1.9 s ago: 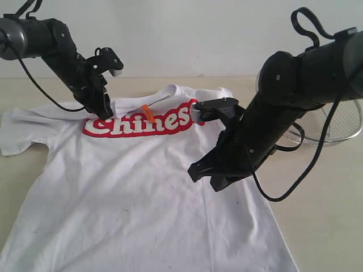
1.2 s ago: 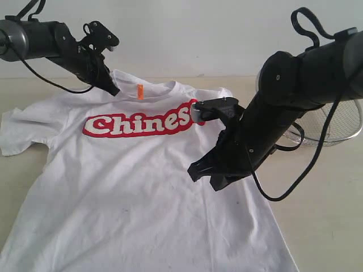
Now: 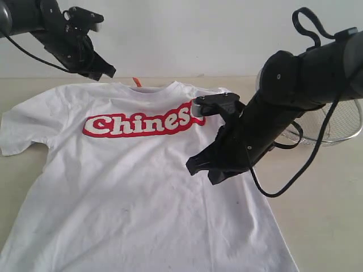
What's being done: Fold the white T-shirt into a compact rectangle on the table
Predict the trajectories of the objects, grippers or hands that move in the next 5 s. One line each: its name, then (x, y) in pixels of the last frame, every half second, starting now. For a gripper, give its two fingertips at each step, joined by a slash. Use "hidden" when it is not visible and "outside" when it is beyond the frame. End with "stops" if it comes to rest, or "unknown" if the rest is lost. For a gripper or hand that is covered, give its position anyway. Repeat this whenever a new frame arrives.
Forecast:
white T-shirt with red lettering: (140, 185) (140, 185) (140, 185) (140, 185) (140, 185) (139, 185) (139, 185) (139, 185) (139, 185) (138, 185) (128, 186)
robot's left gripper: (101, 76)/(103, 77) (88, 118)/(90, 118) (53, 118)/(56, 119) (40, 146)/(42, 147) (46, 135)/(48, 135) (41, 142)/(43, 142) (27, 142)/(29, 142) (68, 98)/(70, 97) (126, 143)/(128, 143) (110, 175)/(111, 176) (88, 182)/(90, 182)
robot's right gripper: (235, 161)/(235, 161) (237, 170)/(237, 170) (238, 172)/(238, 172) (238, 172)/(238, 172) (237, 174)/(237, 174) (235, 173)/(235, 173) (235, 174)/(235, 174) (232, 173)/(232, 173) (233, 158)/(233, 158) (249, 94)/(249, 94) (252, 95)/(264, 95)

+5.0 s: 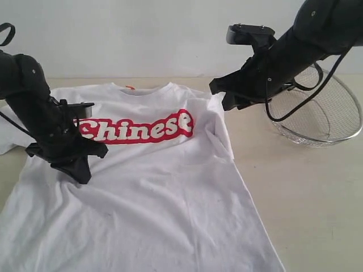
robot's left gripper: (88, 182)/(90, 182) (118, 180)/(119, 180) (156, 207)/(157, 207) (151, 190)/(153, 190) (152, 183)/(153, 183) (152, 176)/(154, 176) (154, 171)/(155, 171) stops
robot's right gripper: (252, 95)/(264, 95) (250, 109)/(265, 110) (257, 145)/(258, 145) (261, 228)/(261, 228) (268, 244)/(268, 244) (272, 271)/(272, 271) outside (272, 219)/(272, 219) (259, 123)/(268, 126) (255, 134)/(271, 139) (251, 131)/(267, 134)

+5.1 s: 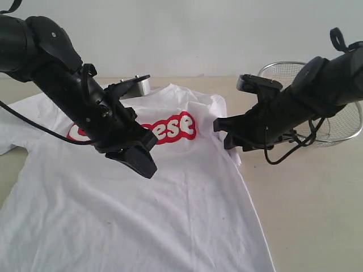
wire mesh basket: (309, 104) (309, 104) (309, 104) (309, 104) (310, 104) (313, 103) (317, 102) (322, 101) stops
robot's left gripper: (154, 171)/(156, 171) (154, 171)/(156, 171) (154, 172)/(156, 172) (154, 173)/(155, 173) (154, 173)/(155, 174) (154, 173)/(155, 174) (154, 173)/(155, 174) (154, 173)/(155, 174) (177, 109)/(179, 109) (199, 107)/(200, 107) (195, 113)/(197, 113)
robot's right gripper: (251, 132)/(267, 136) (257, 142)/(258, 143) (256, 118)/(256, 118) (259, 108)/(259, 108) (276, 102)/(276, 102) (288, 97)/(288, 97) (286, 96)/(308, 100) (272, 116)/(293, 119) (277, 124)/(290, 128) (278, 121)/(288, 126) (261, 125)/(271, 127)

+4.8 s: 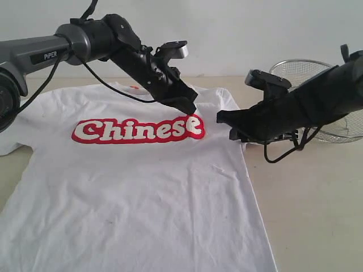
wire mesh basket: (322, 101) (322, 101) (322, 101) (322, 101) (322, 101) (322, 101) (322, 100) (326, 97) (328, 95) stops
robot's right gripper: (257, 124)/(267, 127) (262, 131)/(272, 133) (269, 131)/(269, 131) (259, 123)/(277, 126) (271, 123)/(288, 126) (273, 130)/(275, 130) (277, 134)/(279, 134) (291, 132)/(292, 132) (306, 102)/(308, 102) (296, 77)/(298, 77) (263, 98)/(265, 99)

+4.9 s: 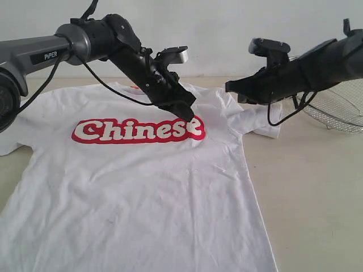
robot's left gripper: (193, 118)/(195, 118) (193, 118)/(195, 118) (193, 118)/(194, 118) (192, 117)/(193, 117) (187, 89)/(188, 89) (170, 84)/(171, 84) (149, 70)/(150, 70) (190, 107)/(191, 107) (188, 112)/(189, 111) stops
robot's right gripper: (272, 90)/(273, 90) (243, 116)/(244, 116) (249, 104)/(251, 104) (280, 99)/(297, 102) (280, 105)/(293, 109) (279, 118)/(294, 126) (287, 112)/(304, 121) (288, 134)/(297, 137) (287, 131)/(301, 135) (298, 126)/(298, 126) (299, 92)/(299, 92)

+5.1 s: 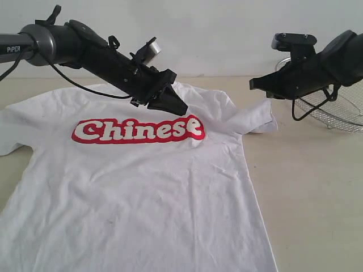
robot's left gripper: (187, 111)/(188, 111) (187, 110)/(188, 110) (187, 110)/(188, 110) (187, 110)/(188, 110) (187, 110)/(188, 110) (187, 110)/(188, 110) (187, 110)/(188, 110) (187, 110)/(188, 110) (187, 111)/(188, 111) (172, 100)/(173, 100) (171, 101)/(172, 101)
robot's right gripper: (299, 89)/(299, 89) (280, 98)/(299, 101) (283, 98)/(300, 102) (287, 101)/(305, 105) (280, 102)/(297, 105) (276, 106)/(293, 109) (283, 106)/(283, 106) (281, 90)/(281, 90) (256, 118)/(256, 118) (214, 126)/(227, 121) (211, 124)/(227, 121)

